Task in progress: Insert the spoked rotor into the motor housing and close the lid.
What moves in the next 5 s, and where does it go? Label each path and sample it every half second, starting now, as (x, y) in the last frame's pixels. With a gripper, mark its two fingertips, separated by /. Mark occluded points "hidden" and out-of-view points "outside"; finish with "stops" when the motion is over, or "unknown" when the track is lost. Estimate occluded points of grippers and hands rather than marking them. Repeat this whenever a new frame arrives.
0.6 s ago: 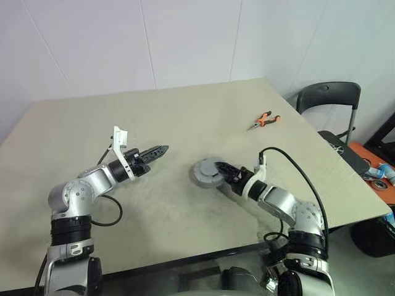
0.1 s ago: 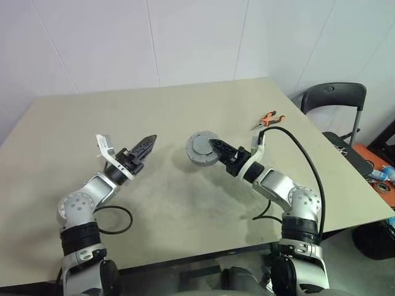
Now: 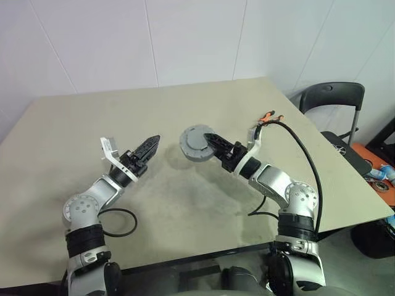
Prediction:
grey round motor housing: (198, 143) (193, 140) (189, 138) (189, 138) (189, 139) (189, 139) (187, 137) (155, 139) (113, 153) (111, 163) (107, 164)
left gripper: (160, 135)/(157, 141) (171, 124)/(169, 135) (181, 118)/(179, 132) (186, 131)/(185, 143) (189, 131)/(188, 142) (191, 131)/(189, 142) (188, 129)/(187, 140) (156, 131)/(155, 141) (116, 145)/(116, 154) (94, 154)/(93, 162) (46, 157)/(44, 162)
right gripper: (204, 134)/(204, 144) (199, 130)/(199, 141) (195, 128)/(195, 139) (195, 128)/(195, 139) (194, 129)/(195, 139) (193, 129)/(195, 140) (194, 129)/(198, 142) (196, 129)/(201, 142) (195, 132)/(200, 144) (192, 134)/(199, 145) (191, 133)/(197, 145)

